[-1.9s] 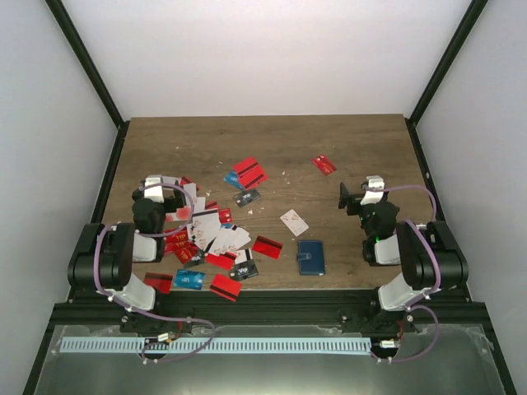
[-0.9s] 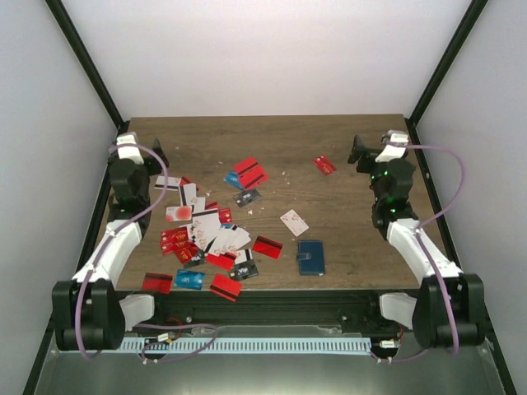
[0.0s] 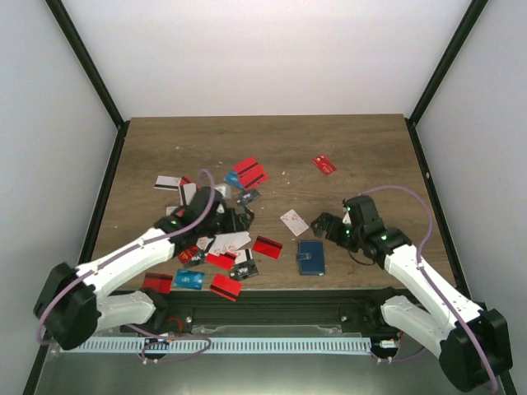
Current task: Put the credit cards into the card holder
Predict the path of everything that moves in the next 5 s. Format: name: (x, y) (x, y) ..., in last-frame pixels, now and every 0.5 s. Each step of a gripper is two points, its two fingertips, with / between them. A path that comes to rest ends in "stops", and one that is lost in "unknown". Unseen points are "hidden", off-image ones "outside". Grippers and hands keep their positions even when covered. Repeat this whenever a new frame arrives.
blue card holder: (310, 258) (310, 258) (310, 258) (309, 256) (307, 255) (307, 255) (308, 256) (307, 253) (291, 224) (288, 220) (290, 214)
robot's left gripper: (229, 219)/(254, 216) (267, 248)/(286, 250) (284, 250)/(300, 254) (292, 252)/(305, 255) (290, 252)/(303, 255) (290, 253)/(301, 255) (300, 255)/(301, 255) (295, 250)/(296, 251) (276, 223)/(277, 223) (273, 222)/(274, 222) (256, 212)/(278, 222)
robot's right gripper: (312, 224)/(337, 235) (313, 245)/(336, 256) (317, 263)/(334, 271) (316, 269)/(322, 272) (313, 263)/(319, 267) (314, 259)/(326, 266) (315, 262)/(320, 265) (306, 246)/(321, 253) (300, 227)/(310, 229) (290, 232)/(292, 233) (289, 228)/(290, 228)

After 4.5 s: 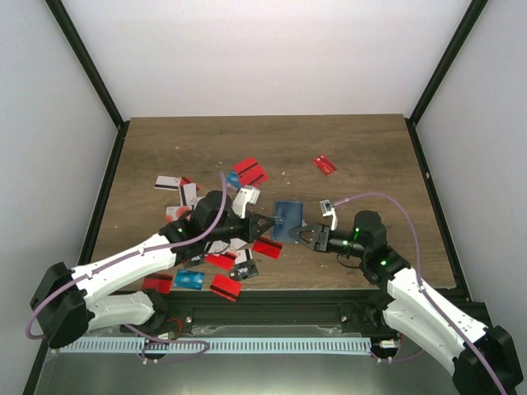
blue card holder: (287, 221) (289, 215) (291, 209) (293, 204) (292, 208) (292, 212) (293, 213) (296, 212) (293, 211) (291, 212) (290, 227)
robot's left gripper: (274, 221)/(274, 222) (260, 216)/(278, 224) (232, 204)/(258, 213) (240, 205)/(267, 214) (259, 207)/(286, 219) (258, 205)/(287, 217) (255, 200)/(285, 212) (221, 203)/(250, 206) (253, 211)/(274, 219) (268, 212)/(279, 217) (272, 220)/(272, 220)
robot's right gripper: (290, 232)/(293, 233) (289, 231)/(289, 231) (294, 216)/(295, 216) (295, 216)/(296, 216) (292, 223)/(293, 223) (293, 226)/(294, 226) (294, 226)/(295, 226) (299, 223)/(301, 223) (295, 222)/(296, 222) (293, 224)/(295, 223) (293, 235)/(295, 235)

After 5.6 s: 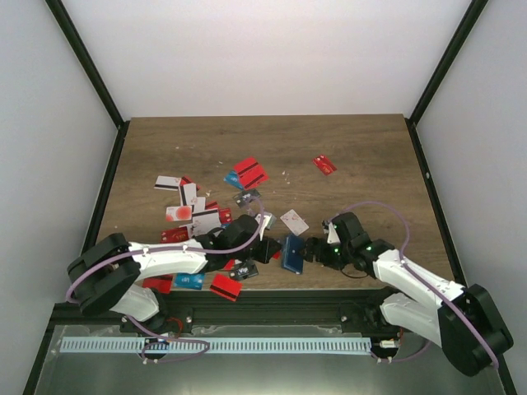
robot's left gripper: (280, 246)/(281, 246) (286, 242)/(286, 243) (285, 241)/(286, 241) (279, 243)/(279, 243) (275, 245)/(275, 245) (274, 245)/(275, 245) (267, 242)/(267, 242) (254, 249)/(256, 249) (249, 234)/(262, 237) (267, 249)/(279, 253) (268, 256)/(283, 262)
robot's right gripper: (297, 252)/(317, 258) (292, 243)/(313, 247) (296, 246)/(313, 249) (301, 244)/(314, 248) (302, 240)/(317, 245) (293, 244)/(306, 247) (298, 257)/(306, 258) (304, 264)/(311, 266) (303, 261)/(311, 262) stops

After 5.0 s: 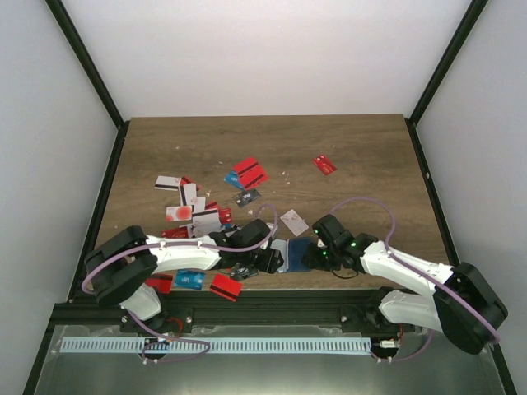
blue card holder: (288, 255) (288, 255) (288, 254) (295, 255) (305, 256) (313, 257) stops
robot's left gripper: (268, 257)/(283, 262) (280, 252)/(294, 258) (292, 251)/(305, 256) (306, 248)/(317, 253) (323, 247)/(334, 254) (331, 246)/(341, 253) (329, 239)/(339, 246) (283, 236)/(298, 241) (201, 282)/(220, 280) (199, 294)/(219, 285) (208, 292)/(226, 280)
robot's right gripper: (302, 260)/(310, 262) (302, 261)/(310, 262) (303, 257)/(312, 259) (311, 254)/(324, 258) (328, 253)/(345, 259) (335, 250)/(359, 261) (330, 241)/(348, 247) (293, 238)/(306, 237) (247, 253)/(257, 249) (242, 255)/(251, 251) (245, 258)/(255, 254)

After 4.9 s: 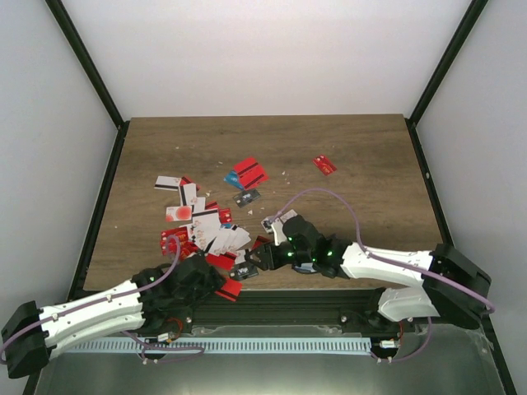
red card with black stripe: (226, 287) (226, 287) (236, 288) (241, 277) (244, 252) (263, 239) (274, 244) (282, 254) (299, 245) (316, 234) (321, 233)
robot's left gripper: (208, 293)/(225, 281) (213, 292)/(226, 282) (226, 292)/(231, 288) (231, 287)/(232, 286) (235, 254)/(236, 254) (257, 239)/(257, 239) (268, 246)/(268, 246) (271, 250)/(272, 250) (262, 230)/(282, 244) (270, 232)/(293, 239) (283, 244)/(292, 246)
robot's right gripper: (245, 257)/(255, 254) (247, 257)/(257, 254) (247, 257)/(257, 254) (248, 257)/(258, 254) (256, 250)/(269, 243) (266, 256)/(281, 244) (274, 256)/(284, 244) (278, 255)/(278, 254) (288, 236)/(288, 236) (316, 231)/(316, 231) (320, 232)/(320, 232)

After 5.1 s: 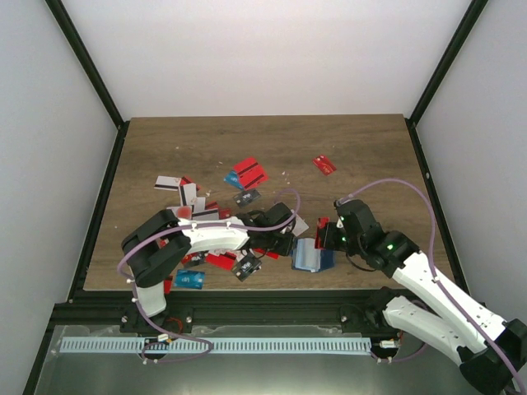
blue card holder: (313, 255) (308, 254) (306, 252) (307, 252) (307, 251) (305, 251) (305, 251) (305, 251) (305, 251) (302, 253) (301, 253)
red card with black stripe: (321, 233) (311, 240) (302, 249) (303, 249) (310, 250) (316, 248) (315, 243) (313, 244) (310, 248) (304, 250) (301, 250)
robot's left gripper: (286, 245)/(290, 246) (284, 238)/(284, 238) (282, 237)/(283, 237) (282, 236)/(282, 237) (280, 236)/(281, 236) (278, 237)/(278, 238) (275, 242)/(276, 242) stops
robot's right gripper: (320, 232)/(320, 232) (306, 240)/(306, 240) (297, 248)/(297, 248) (298, 249)/(298, 249) (308, 249)/(308, 249) (313, 247)/(313, 247) (312, 241)/(312, 241) (308, 243)/(308, 243) (305, 247)/(305, 247) (300, 250)/(300, 250) (297, 250)/(298, 251)

